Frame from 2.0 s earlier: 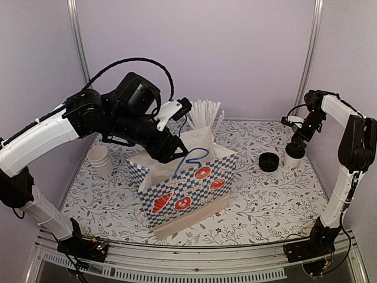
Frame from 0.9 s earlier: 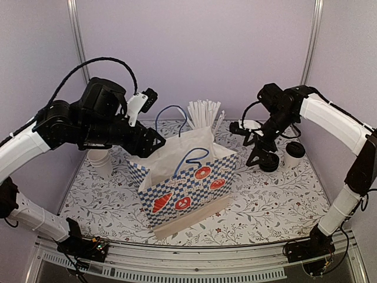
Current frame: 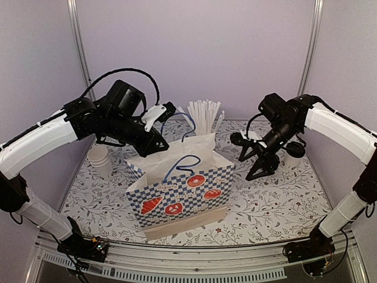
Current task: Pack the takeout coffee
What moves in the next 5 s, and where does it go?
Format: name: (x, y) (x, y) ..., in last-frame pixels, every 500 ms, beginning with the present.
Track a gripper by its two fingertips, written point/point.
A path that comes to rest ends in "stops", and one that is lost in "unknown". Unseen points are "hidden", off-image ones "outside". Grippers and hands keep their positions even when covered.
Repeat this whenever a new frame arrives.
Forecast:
blue checkered paper bag: (180, 185) (194, 176) (205, 202) (208, 212) (200, 187) (188, 171) stops
brown cardboard cup carrier: hidden (188, 189) (193, 200) (194, 205) hidden hidden hidden hidden hidden hidden hidden
robot's left gripper: (167, 147)/(167, 148) (180, 149)/(180, 150) (199, 177)/(199, 177) (203, 188)/(203, 188) (182, 145)/(191, 157) (160, 114)/(180, 133) (127, 102)/(153, 112) (136, 107)/(161, 119) (139, 110)/(163, 122) (142, 113)/(166, 125) (143, 114)/(167, 126)
robot's right gripper: (248, 179)/(241, 161) (267, 157)/(265, 140) (266, 161)/(266, 144) (266, 164)/(267, 147) (270, 158)/(273, 142) (283, 143)/(290, 132) (292, 146)/(304, 136) (293, 146)/(304, 136) (293, 152)/(302, 143) stops

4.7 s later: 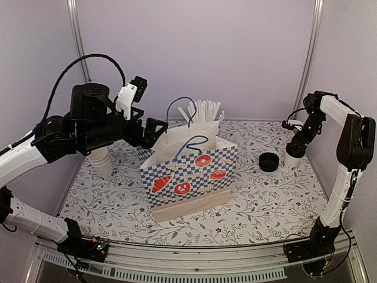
white coffee cup with black lid: (293, 156) (293, 156) (285, 160) (262, 186) (257, 194) (257, 199) stops
robot's left gripper: (143, 113)/(167, 125) (143, 115)/(166, 127) (147, 110)/(171, 122) (149, 110)/(174, 122) (149, 111)/(173, 123) (152, 113)/(176, 125) (150, 110)/(175, 122) (148, 111)/(173, 122) (146, 115)/(170, 125) stops
robot's right gripper: (294, 153)/(302, 144) (295, 154)/(302, 146) (289, 156)/(295, 147) (268, 182)/(269, 170) (264, 193)/(263, 178) (264, 200)/(261, 180) (262, 188)/(258, 165) (261, 197)/(254, 178) (265, 203)/(258, 183) stops

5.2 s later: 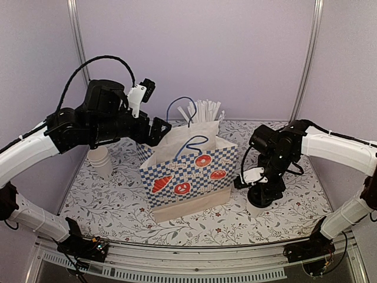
blue checkered paper bag: (188, 171) (188, 171) (188, 171) (188, 171) (189, 173) (190, 178) (198, 184) (204, 196) (201, 191) (199, 187) (201, 188)
white coffee cup with black lid: (259, 200) (257, 155) (248, 98) (215, 118) (206, 134) (211, 165) hidden hidden (218, 160) (216, 156) (219, 166)
brown cardboard cup carrier: hidden hidden hidden hidden hidden hidden hidden (197, 218) (205, 211) hidden hidden
robot's left gripper: (146, 116)/(170, 127) (141, 116)/(163, 124) (151, 130)/(168, 140) (158, 134)/(170, 142) (166, 139)/(173, 144) (165, 136)/(173, 141) (152, 124)/(165, 130) (152, 141)/(164, 144) (156, 138)/(165, 140) (153, 134)/(161, 135) (169, 152)/(176, 154)
robot's right gripper: (263, 203)/(259, 185) (263, 158)/(262, 138) (253, 104)/(258, 84) (228, 123)/(227, 99) (218, 139)/(216, 116) (218, 175)/(210, 152) (232, 192)/(220, 169) (242, 188)/(231, 165) (226, 165)/(220, 141) (225, 162)/(219, 138) (228, 169)/(221, 145)

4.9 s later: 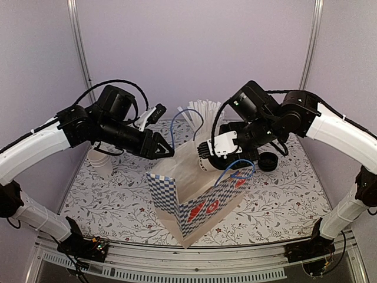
blue checkered paper bag: (199, 187) (209, 191) (223, 209) (229, 215) (229, 217) (229, 216) (230, 215) (230, 216) (230, 218) (224, 216) (221, 215)
white coffee cup with black lid: (216, 159) (228, 187) (241, 204) (245, 200) (253, 200) (251, 202) (243, 205) (243, 207) (246, 208) (238, 206) (233, 204)
brown cardboard cup carrier: hidden (209, 214) (215, 213) (216, 211) (219, 215) (217, 215) (214, 214) (214, 215) (214, 216) (209, 215) (206, 214)
robot's left gripper: (165, 153)/(174, 154) (182, 149)/(192, 154) (180, 129)/(191, 136) (181, 149)/(192, 155) (193, 158)/(202, 163) (196, 161)/(204, 166) (201, 168)/(207, 172) (207, 175)/(210, 179) (208, 178)/(210, 183) (209, 179)/(210, 184) (209, 184)/(210, 188)
robot's right gripper: (226, 165)/(220, 141) (240, 188)/(230, 163) (262, 218)/(247, 196) (259, 210)/(248, 188) (263, 208)/(253, 187) (263, 210)/(252, 190) (257, 214)/(245, 195) (256, 215)/(244, 197) (258, 215)/(246, 197) (253, 215)/(240, 198) (246, 213)/(234, 194)

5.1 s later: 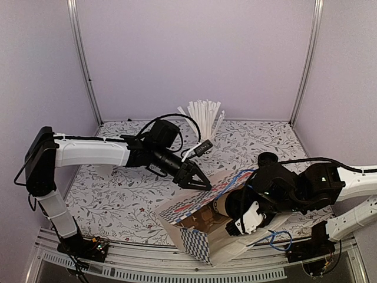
blue checkered paper bag: (221, 215) (219, 214) (218, 213) (218, 213) (218, 212) (218, 212) (218, 211) (218, 210) (217, 209) (216, 209) (216, 211)
robot's left gripper: (209, 184)/(210, 189) (204, 183)/(207, 188) (200, 179)/(203, 183) (188, 140)/(192, 146) (211, 135)/(213, 147) (222, 161)/(223, 175) (235, 165)/(235, 177) (234, 173)/(234, 174) (222, 157)/(222, 157) (225, 152)/(225, 152) (225, 153)/(225, 153)
robot's right gripper: (245, 213)/(233, 195) (243, 213)/(231, 195) (245, 208)/(233, 189) (245, 207)/(233, 189) (245, 208)/(233, 190) (245, 208)/(233, 190) (244, 209)/(233, 190) (245, 210)/(233, 191) (244, 210)/(232, 192) (238, 209)/(226, 191) (237, 212)/(225, 194)

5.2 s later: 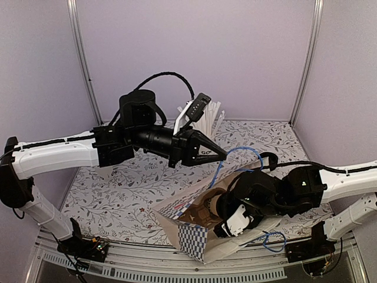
blue checkered paper bag: (216, 212) (216, 213) (216, 215) (216, 216) (214, 211) (211, 203) (204, 199) (200, 204) stops
brown cardboard cup carrier: (203, 212) (203, 212) (203, 212) (203, 212) hidden (201, 219) (198, 222) (197, 224) hidden hidden hidden
robot's left gripper: (225, 155)/(225, 155) (217, 144)/(217, 154) (184, 169)/(192, 172) (195, 184)/(201, 187) (196, 188)/(201, 190) (193, 191)/(197, 191) (186, 191)/(191, 190) (184, 191)/(190, 190) (182, 190)/(187, 190) (178, 184)/(183, 185) (173, 166)/(180, 169)
robot's right gripper: (237, 214)/(224, 197) (236, 214)/(224, 197) (235, 214)/(223, 197) (234, 213)/(222, 195) (233, 214)/(221, 195) (231, 214)/(218, 195) (229, 213)/(217, 194) (231, 218)/(217, 201) (228, 220)/(216, 203) stops

